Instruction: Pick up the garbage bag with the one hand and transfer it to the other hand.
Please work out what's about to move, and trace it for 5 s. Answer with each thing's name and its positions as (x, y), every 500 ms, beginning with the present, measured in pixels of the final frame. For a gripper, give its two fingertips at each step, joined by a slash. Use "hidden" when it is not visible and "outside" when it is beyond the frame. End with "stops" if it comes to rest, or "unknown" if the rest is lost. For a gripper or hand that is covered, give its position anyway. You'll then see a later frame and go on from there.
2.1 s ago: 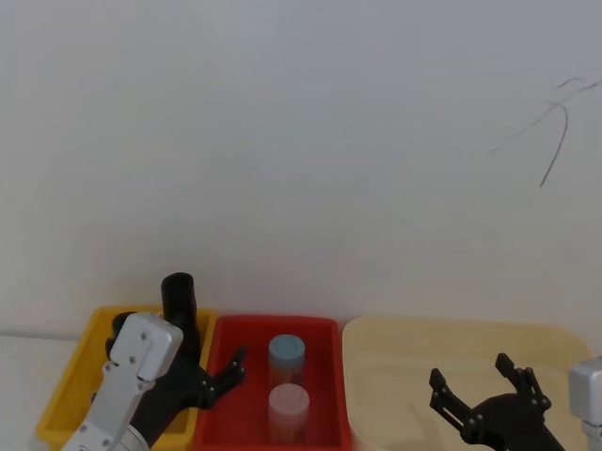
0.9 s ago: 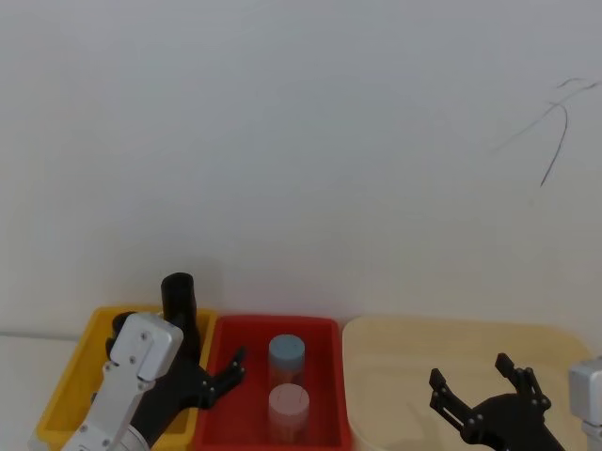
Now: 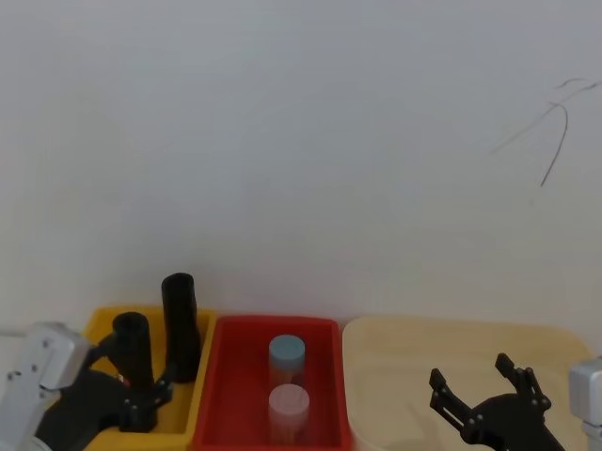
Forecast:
black garbage bag roll: (134, 372) (134, 372) (134, 372) (134, 372) (134, 372) (142, 364) (149, 356) (184, 298) (244, 260) (290, 291) (336, 322)
robot's left gripper: (114, 339)/(172, 370) (94, 339)/(151, 365) (98, 338)/(153, 361) (106, 331)/(160, 352) (119, 329)/(159, 345) (127, 330)/(154, 342) (148, 312)/(169, 324) (181, 252)/(201, 265) (245, 212)/(263, 227) (327, 258)/(343, 275) (357, 279)/(373, 297)
robot's right gripper: (433, 372)/(496, 356) (433, 372)/(496, 356) (433, 372)/(496, 356) (433, 372)/(496, 356) (433, 372)/(496, 356) (433, 372)/(496, 356) (433, 372)/(496, 356) (433, 372)/(496, 356) (433, 372)/(496, 356) (433, 372)/(496, 356) (414, 384)/(473, 358)

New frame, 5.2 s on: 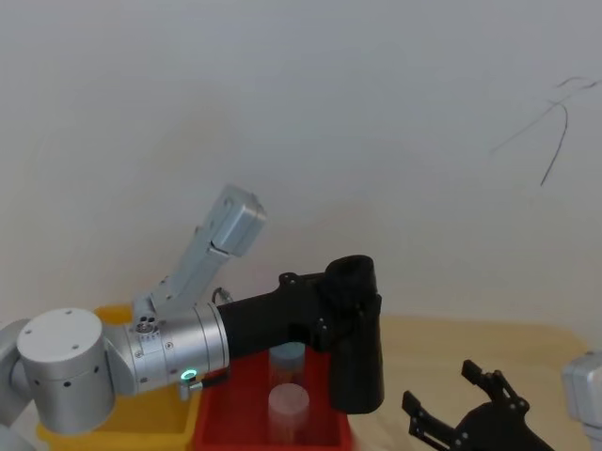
black garbage bag roll: (355, 335) (357, 337) (360, 339) (361, 340) (360, 340) (358, 340) (351, 342) (348, 342) (345, 342) (343, 341) (353, 336)
robot's left gripper: (362, 283)/(378, 301) (368, 288)/(383, 306) (369, 289)/(384, 307) (370, 289)/(385, 308) (370, 289)/(385, 308) (370, 289)/(385, 308) (370, 289)/(385, 307) (370, 289)/(385, 307) (370, 289)/(385, 307) (364, 281)/(393, 317) (354, 274)/(391, 321)
robot's right gripper: (405, 395)/(462, 364) (384, 434)/(433, 385) (374, 425)/(421, 376) (355, 405)/(403, 358) (328, 390)/(375, 342) (310, 375)/(355, 328) (310, 362)/(342, 330) (311, 359)/(338, 331) (311, 358)/(338, 330) (311, 357)/(337, 329) (323, 350)/(351, 324)

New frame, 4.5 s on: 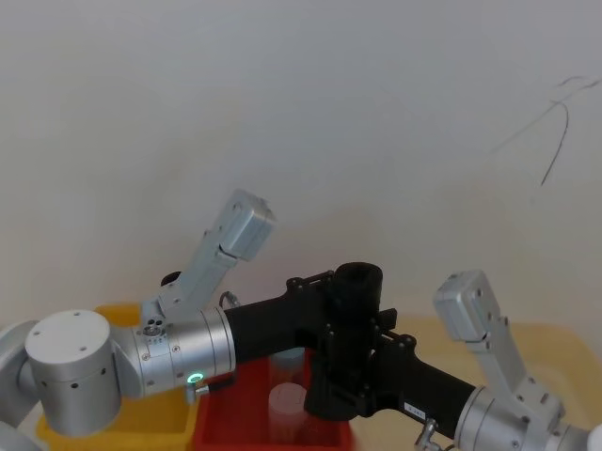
black garbage bag roll: (343, 341) (353, 336) (395, 317) (433, 355) (470, 392) (500, 423) stops
robot's left gripper: (364, 281)/(393, 317) (354, 274)/(391, 321) (315, 261)/(351, 302) (263, 247)/(304, 280) (217, 245)/(265, 271) (196, 247)/(246, 270) (189, 248)/(240, 270) stops
robot's right gripper: (311, 357)/(337, 329) (323, 350)/(351, 324) (368, 325)/(398, 306) (417, 312)/(451, 297) (430, 316)/(486, 296) (428, 319)/(484, 298) (388, 340)/(438, 309) (338, 361)/(380, 323) (305, 373)/(344, 337) (278, 391)/(315, 354) (263, 399)/(300, 362)

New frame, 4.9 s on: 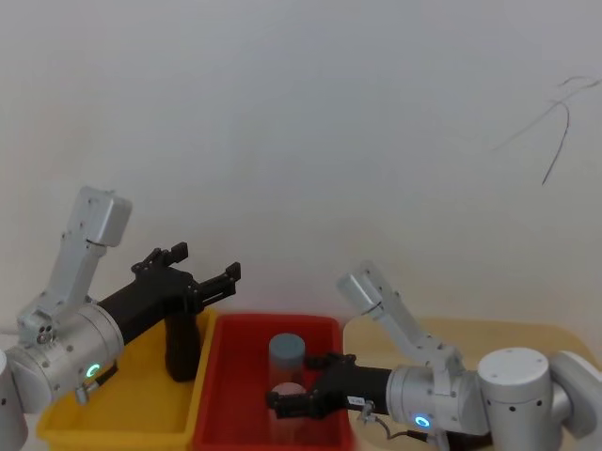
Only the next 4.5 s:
pink-lidded toothpick jar: (289, 413) (289, 413) (289, 413) (290, 412) (293, 399) (324, 341) (388, 319) (420, 371) (397, 399) (379, 394)
robot's right gripper: (265, 398)/(302, 361) (261, 407)/(297, 370) (263, 417)/(297, 379) (269, 414)/(293, 385) (271, 402)/(294, 377) (303, 330)/(329, 310) (374, 292)/(404, 277) (421, 321)/(454, 306) (427, 336)/(478, 313) (434, 320)/(488, 298)

